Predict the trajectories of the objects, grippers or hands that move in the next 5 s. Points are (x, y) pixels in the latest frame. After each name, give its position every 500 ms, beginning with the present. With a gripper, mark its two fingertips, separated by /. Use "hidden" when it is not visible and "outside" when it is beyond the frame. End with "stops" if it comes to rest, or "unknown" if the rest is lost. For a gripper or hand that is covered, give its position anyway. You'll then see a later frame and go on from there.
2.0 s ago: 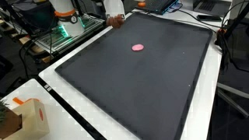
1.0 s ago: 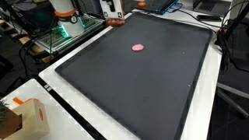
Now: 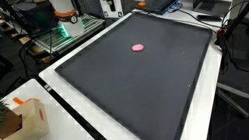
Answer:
white dough scraper: (112, 7) (112, 7) (119, 5) (129, 5) (140, 10) (145, 17) (148, 24) (149, 28) (150, 30) (151, 32) (150, 34)
gripper: (114, 11)/(114, 11) (114, 11)/(114, 11) (117, 9)/(118, 9) (131, 6)/(132, 6) (142, 13)/(142, 13) (146, 22)/(146, 22) (149, 28)/(149, 28) (150, 32)/(150, 32) (149, 34)/(149, 34) (152, 35)/(152, 35) (152, 37)/(152, 36)

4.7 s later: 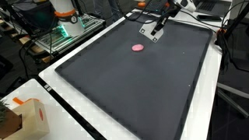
white dough scraper: (152, 32) (149, 36) (146, 41) (142, 44) (134, 45) (127, 43) (124, 44) (124, 45) (126, 44) (131, 42) (135, 37)
gripper: (152, 35)/(152, 35) (150, 39)/(151, 39) (148, 44)/(148, 43) (141, 47)/(141, 47) (132, 46)/(133, 46) (127, 44)/(127, 44) (124, 43)/(125, 43) (124, 45)/(125, 45) (127, 45)/(127, 44) (130, 43)/(131, 43) (136, 41)/(136, 40)

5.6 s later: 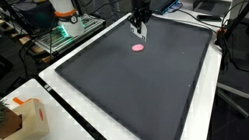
white dough scraper: (139, 30) (137, 16) (136, 5) (139, 8) (144, 23) (144, 34) (142, 39) (140, 40) (139, 40) (138, 40) (136, 40)
gripper: (139, 33)/(140, 33) (135, 18)/(136, 18) (138, 7)/(138, 6) (140, 10)/(141, 10) (146, 27)/(146, 27) (145, 38)/(145, 37) (143, 42)/(143, 42) (142, 43)/(142, 43) (141, 43)/(141, 43) (139, 43)/(139, 42) (137, 42)/(137, 42)

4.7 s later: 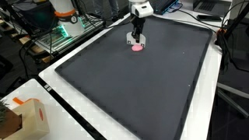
white dough scraper: (136, 40) (135, 40) (139, 40) (145, 41) (150, 41) (154, 41) (156, 35) (158, 30) (158, 25) (156, 20) (153, 15)
gripper: (138, 42)/(138, 42) (137, 42)/(137, 42) (140, 43)/(140, 43) (146, 44)/(146, 43) (152, 45)/(152, 44) (155, 44)/(156, 44) (156, 43)/(156, 43) (158, 39)/(158, 38) (160, 24)/(160, 24) (155, 13)/(155, 13) (154, 16)/(154, 16)

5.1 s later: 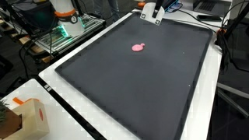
white dough scraper: (153, 14) (153, 21) (154, 25) (157, 26) (160, 27) (158, 29) (152, 33) (144, 38) (138, 42) (132, 43) (128, 45)
gripper: (154, 18)/(154, 18) (155, 26)/(155, 26) (155, 29)/(155, 29) (158, 30)/(158, 30) (162, 31)/(162, 31) (160, 33)/(160, 33) (153, 37)/(153, 36) (143, 42)/(144, 41) (135, 44)/(136, 43) (131, 44)/(132, 44) (128, 46)/(128, 46)

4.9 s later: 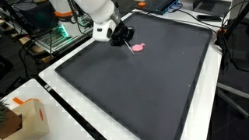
white dough scraper: (128, 45) (128, 46) (130, 46) (135, 44) (140, 40) (144, 36) (147, 32) (150, 29) (151, 29) (152, 28) (153, 26)
gripper: (128, 46)/(129, 46) (127, 47)/(128, 47) (130, 46)/(131, 46) (134, 45)/(134, 44) (139, 42)/(139, 41) (143, 38)/(144, 38) (148, 35)/(148, 35) (151, 33)/(151, 33) (152, 32)/(152, 32) (153, 31)/(153, 31) (154, 30)/(154, 29)

